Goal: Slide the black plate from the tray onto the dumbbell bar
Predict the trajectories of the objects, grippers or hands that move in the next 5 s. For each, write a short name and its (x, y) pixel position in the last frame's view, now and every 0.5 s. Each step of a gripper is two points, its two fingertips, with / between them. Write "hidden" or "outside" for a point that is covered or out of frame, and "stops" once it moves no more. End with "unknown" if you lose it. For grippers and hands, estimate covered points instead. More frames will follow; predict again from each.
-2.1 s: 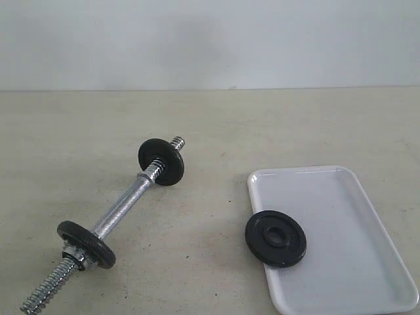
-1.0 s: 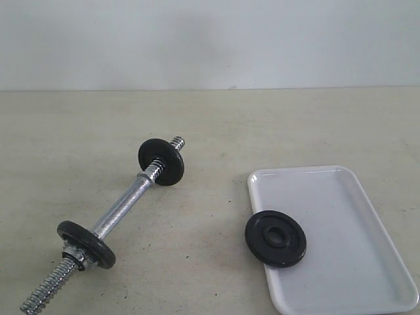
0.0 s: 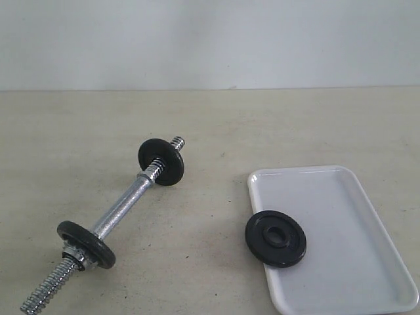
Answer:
robot's left gripper: outside outside outside outside outside (51, 134)/(53, 135) (128, 161)/(131, 162) (131, 181)/(134, 182) (117, 175)/(145, 191) (119, 201)/(147, 215) (119, 207)/(147, 221)

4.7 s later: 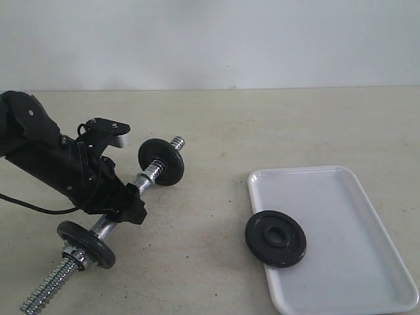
chrome dumbbell bar with plates: (112, 218) (112, 218) (110, 217) (109, 217) (105, 214) (101, 212) (101, 212) (103, 215) (110, 225) (119, 231) (129, 238)
robot's left gripper: (119, 208)/(147, 222) (120, 203)/(149, 216) (122, 201)/(147, 211) (122, 206)/(147, 216) (128, 206)/(142, 212) (129, 207)/(141, 211) (129, 206)/(141, 211) (129, 205)/(141, 210) (140, 213)/(151, 219) (159, 224)/(169, 233) (161, 226)/(171, 235)
robot's right gripper: outside outside outside outside outside outside outside outside (407, 162)/(407, 161) (288, 161)/(288, 161) (237, 156)/(237, 156)

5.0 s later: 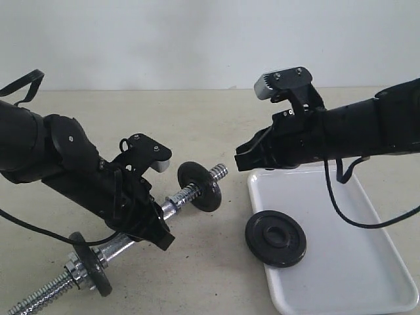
chrome dumbbell bar with plates: (129, 238) (129, 238) (127, 237) (126, 237) (125, 237) (123, 235) (122, 231) (126, 216) (129, 200) (126, 191) (113, 184)
robot's left gripper: (161, 226)/(171, 235) (161, 225)/(171, 234) (161, 225)/(171, 234) (160, 226)/(169, 235) (159, 224)/(168, 233) (156, 218)/(166, 227) (155, 217)/(165, 226) (154, 211)/(164, 220) (158, 171)/(169, 180) (157, 169)/(168, 178) (124, 152)/(137, 158)
robot's right gripper: (237, 156)/(237, 156) (224, 168)/(224, 168) (214, 185)/(214, 185) (202, 198)/(202, 198) (198, 194)/(198, 194) (188, 183)/(188, 183) (186, 185)/(186, 185) (189, 188)/(189, 188) (172, 192)/(172, 192) (173, 194)/(173, 194) (200, 137)/(200, 137)

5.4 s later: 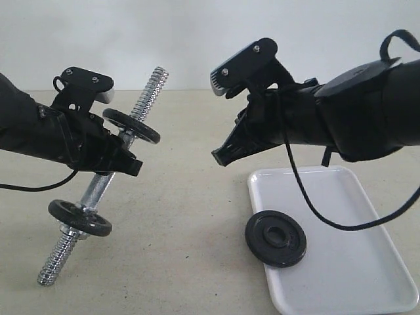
chrome dumbbell bar with plates: (103, 179) (101, 176) (99, 174) (98, 172) (98, 171) (98, 171) (98, 171) (98, 171) (98, 174) (98, 179) (98, 179)
robot's left gripper: (125, 153)/(138, 159) (126, 158)/(138, 164) (119, 151)/(132, 158) (118, 149)/(130, 155) (118, 149)/(130, 155) (118, 149)/(130, 155) (118, 150)/(130, 156) (118, 149)/(130, 156) (119, 155)/(131, 162) stops
robot's right gripper: (237, 125)/(237, 125) (240, 108)/(240, 108) (225, 130)/(225, 130) (238, 125)/(238, 125) (277, 127)/(277, 127) (283, 129)/(283, 129) (290, 127)/(290, 127) (276, 118)/(276, 118) (300, 204)/(300, 204) (344, 228)/(344, 228) (335, 234)/(335, 234)

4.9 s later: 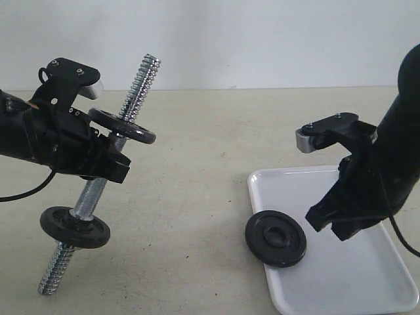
chrome dumbbell bar with plates: (98, 179) (98, 179) (98, 179) (98, 179) (98, 180) (98, 181) (98, 181) (98, 181) (93, 196) stops
robot's left gripper: (119, 156)/(131, 163) (119, 156)/(131, 163) (119, 156)/(131, 163) (119, 156)/(131, 163) (119, 157)/(131, 164) (119, 158)/(131, 165) (119, 158)/(131, 165) (119, 159)/(131, 166) (116, 171)/(128, 178) stops
robot's right gripper: (340, 238)/(340, 238) (292, 246)/(292, 246) (289, 237)/(289, 237) (273, 246)/(297, 220) (251, 240)/(294, 196) (252, 247)/(295, 202) (247, 239)/(290, 196) (246, 238)/(289, 195) (245, 237)/(290, 196) (245, 237)/(290, 196) (247, 241)/(293, 201)

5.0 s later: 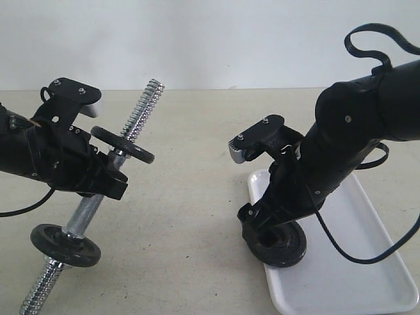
robot's right gripper: (248, 241)/(293, 201) (243, 248)/(291, 211) (243, 260)/(292, 226) (243, 261)/(293, 227) (242, 258)/(291, 225) (240, 258)/(289, 226) (244, 261)/(292, 227) (250, 264)/(296, 227) (245, 264)/(294, 230) (248, 261)/(290, 232) (249, 262)/(290, 232)

